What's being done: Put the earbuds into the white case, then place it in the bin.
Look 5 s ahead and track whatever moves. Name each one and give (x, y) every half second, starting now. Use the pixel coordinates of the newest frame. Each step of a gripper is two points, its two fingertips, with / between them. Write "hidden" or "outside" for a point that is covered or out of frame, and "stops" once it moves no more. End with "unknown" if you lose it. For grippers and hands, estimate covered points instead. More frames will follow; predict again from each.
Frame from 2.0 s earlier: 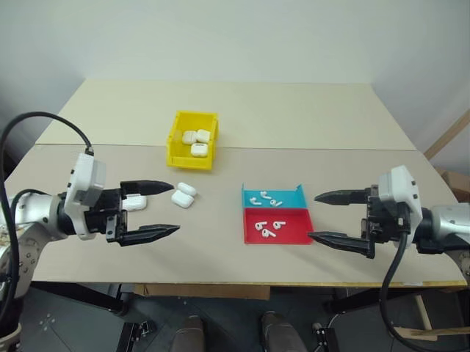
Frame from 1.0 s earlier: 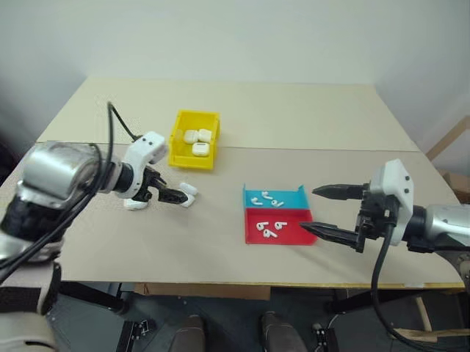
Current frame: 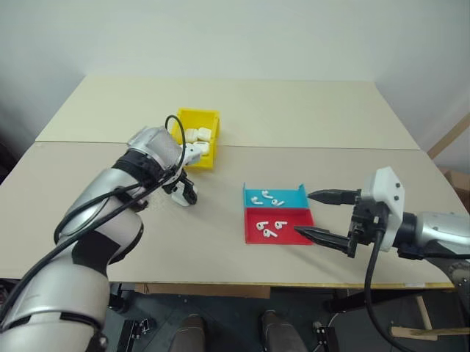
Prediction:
white charging case: (184, 195) (184, 195) (184, 187) (199, 157) (206, 207) (214, 209) (216, 213) (215, 215) (214, 216) (218, 198) (225, 181)
white earbud: (279, 224) (279, 224) (280, 225) (283, 225) (279, 224) (279, 224) (279, 224) (279, 225) (278, 225) (270, 138) (232, 153)
left gripper: (175, 189)/(194, 203) (175, 190)/(194, 203) (178, 183)/(194, 196) (201, 150)/(214, 173) (222, 196)/(215, 232) (231, 198)/(223, 234) (232, 201)/(225, 237) (231, 203)/(224, 239) (229, 204)/(223, 240) (234, 186)/(228, 222) (234, 169)/(236, 203)
right gripper: (307, 196)/(294, 228) (306, 194)/(293, 226) (305, 189)/(292, 221) (306, 180)/(294, 212) (287, 188)/(278, 219) (283, 216)/(281, 230) (280, 220)/(279, 228) (278, 221)/(278, 229) (278, 222)/(278, 228) (267, 136)/(265, 142) (230, 148)/(225, 157)

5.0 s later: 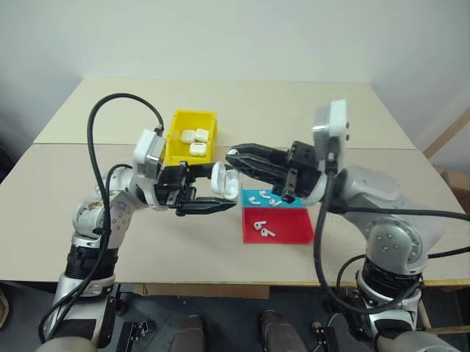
white charging case: (225, 181) (224, 182) (222, 183) (211, 183) (210, 188) (210, 189) (209, 190) (210, 184) (211, 177) (216, 169) (217, 169)
white earbud: (232, 153) (225, 167) (228, 176) (218, 177) (217, 181) (216, 182) (216, 184) (217, 178) (218, 171) (222, 164) (222, 163)
white earbud: (276, 203) hidden hidden (272, 202) (272, 202) (272, 202) (272, 202) (268, 175) (264, 148) (243, 127) (222, 166)
left gripper: (234, 169)/(236, 203) (233, 169)/(235, 204) (235, 173)/(233, 204) (225, 173)/(223, 205) (223, 177)/(222, 209) (223, 178)/(221, 210) (222, 180)/(221, 211) (223, 174)/(222, 205) (224, 168)/(224, 198) (230, 161)/(228, 191) (229, 161)/(229, 191)
right gripper: (230, 148)/(225, 157) (223, 161)/(218, 170) (234, 150)/(217, 185) (273, 153)/(271, 168) (266, 183)/(270, 195) (267, 191)/(270, 201) (268, 199)/(270, 205) (265, 172)/(265, 179) (263, 145)/(260, 152) (242, 123)/(238, 132) (222, 160)/(217, 170)

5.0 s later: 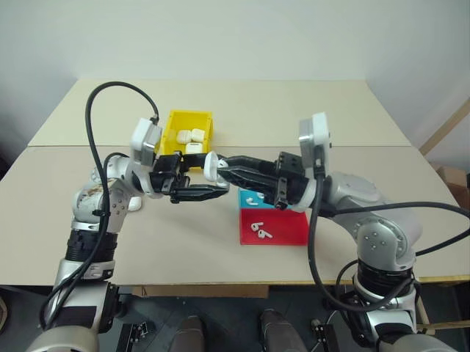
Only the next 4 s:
white charging case: (217, 169) (217, 169) (219, 169) (223, 170) (225, 171) (218, 163) (205, 149) (196, 150) (187, 153)
white earbud: (222, 163) (224, 163) (226, 163) (230, 165) (233, 168) hidden hidden hidden hidden
white earbud: (222, 166) (222, 173) (225, 175) (229, 177) (231, 180) hidden hidden hidden hidden
left gripper: (229, 161)/(229, 191) (231, 161)/(229, 191) (232, 161)/(230, 190) (236, 162)/(233, 191) (236, 163)/(234, 191) (223, 153)/(226, 180) (202, 135)/(216, 154) (190, 128)/(210, 133) (178, 103)/(206, 115)
right gripper: (222, 160)/(217, 170) (221, 166)/(214, 180) (234, 159)/(226, 178) (239, 139)/(239, 142) (209, 152)/(208, 156) (249, 148)/(249, 151) (270, 160)/(270, 163) (271, 161)/(270, 164) (278, 163)/(278, 166)

